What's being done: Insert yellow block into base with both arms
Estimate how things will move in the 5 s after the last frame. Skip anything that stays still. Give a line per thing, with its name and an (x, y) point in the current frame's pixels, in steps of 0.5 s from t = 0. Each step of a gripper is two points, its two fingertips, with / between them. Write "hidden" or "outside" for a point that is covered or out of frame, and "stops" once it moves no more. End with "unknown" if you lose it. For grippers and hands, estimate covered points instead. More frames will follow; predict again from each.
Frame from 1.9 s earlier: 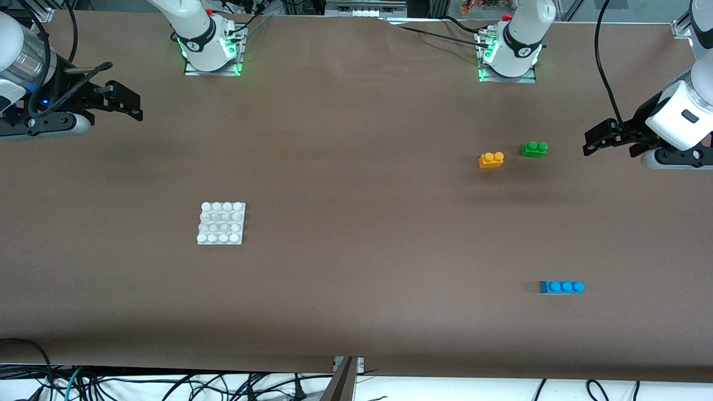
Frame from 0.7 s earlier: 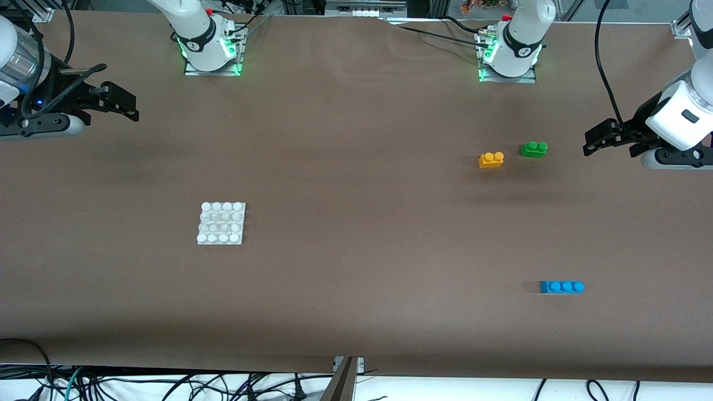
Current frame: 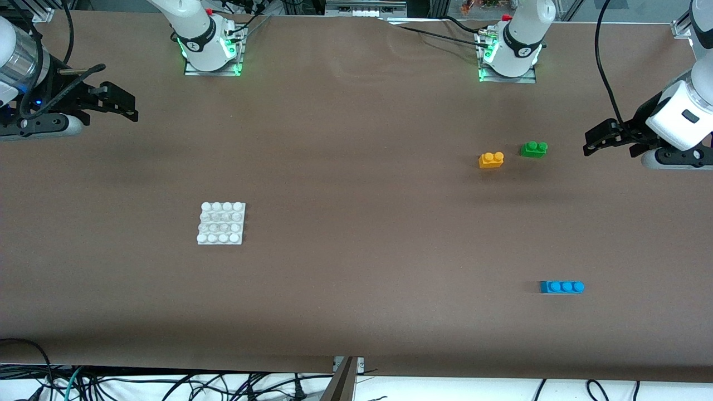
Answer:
robot's right gripper: (90, 120)/(134, 117) (90, 121)/(134, 117) (90, 121)/(134, 117) (90, 121)/(134, 117) (106, 147)/(147, 143) (144, 187)/(178, 185) (168, 212)/(199, 212) (181, 218)/(210, 218) (188, 220)/(216, 221) (191, 222)/(218, 223) (195, 223)/(217, 223)

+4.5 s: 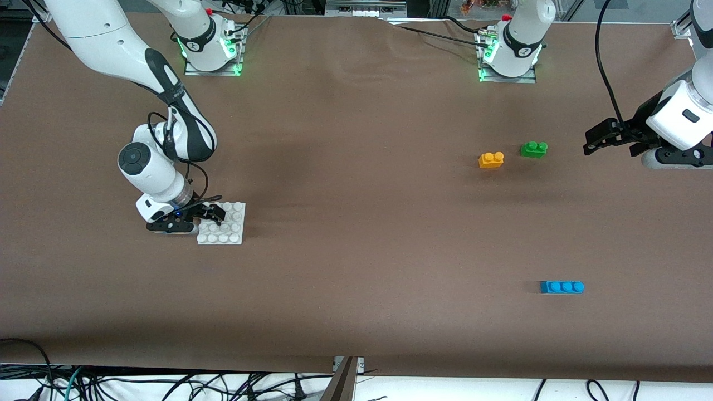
white studded base plate: (222, 223) (231, 224) (240, 226) (253, 227) (293, 223) (332, 219) (357, 214) (366, 212) stops
robot's right gripper: (191, 222)/(218, 223) (195, 223)/(217, 223) (204, 224)/(225, 224) (235, 226)/(256, 227) (265, 224)/(287, 225) (309, 217)/(331, 218) (336, 210)/(358, 209) (348, 203)/(370, 202) (344, 207)/(366, 206) (334, 213)/(362, 211) (280, 196)/(315, 197)

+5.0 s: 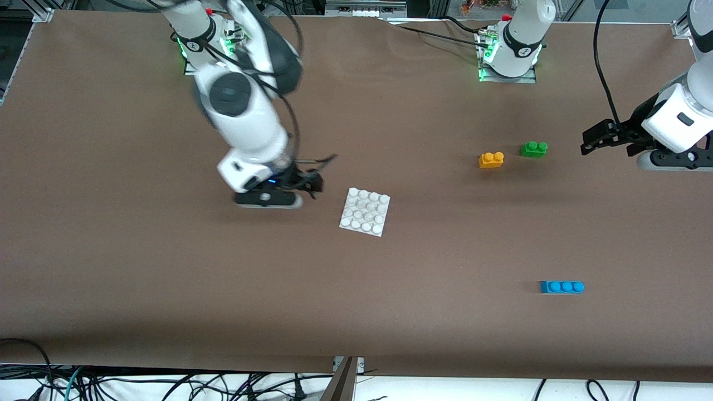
yellow block: (491, 160) (491, 160) (491, 160) (491, 160) (491, 160) (491, 160) (491, 160) (490, 161) (487, 164) (461, 179) hidden
robot's left gripper: (583, 151)/(626, 151) (538, 147)/(576, 150) (505, 165)/(537, 167) (490, 163)/(519, 163) (478, 160)/(507, 160) (478, 159)/(507, 160) (480, 159)/(502, 160) (482, 160)/(501, 161) (482, 161)/(503, 162) (446, 182)/(469, 185) (393, 193)/(414, 199)
robot's right gripper: (276, 195)/(312, 196) (156, 146)/(197, 143) (90, 117)/(135, 111) (83, 116)/(129, 111) (79, 116)/(125, 112) (66, 117)/(113, 114) (48, 115)/(97, 112) (54, 115)/(102, 112) (49, 118)/(97, 115) (55, 119)/(101, 115) (55, 119)/(102, 116)

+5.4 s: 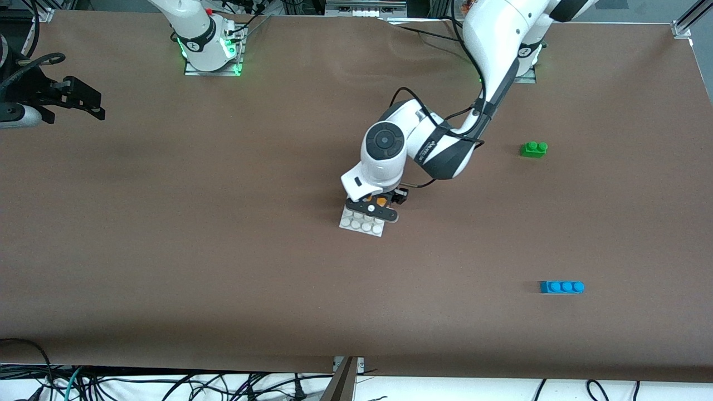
robot's left gripper: (368, 195)/(388, 201) (360, 200)/(380, 206) (357, 198)/(377, 204) stops

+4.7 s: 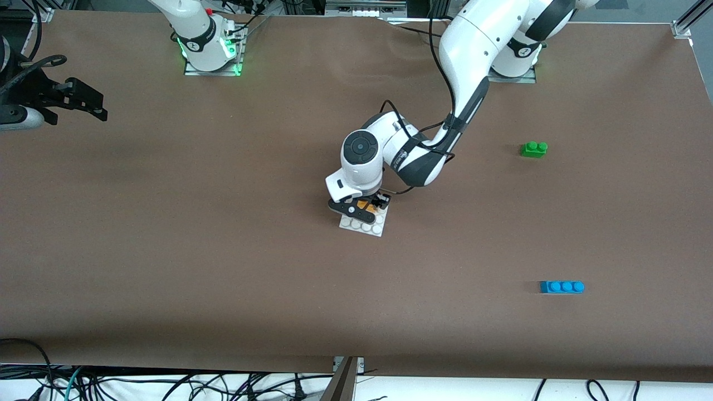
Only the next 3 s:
robot's left gripper: (356, 199)/(374, 206) (351, 197)/(379, 207) (386, 197)/(420, 204) (492, 189)/(536, 187) (603, 186)/(644, 181) (593, 164)/(637, 163) (584, 157)/(627, 158)

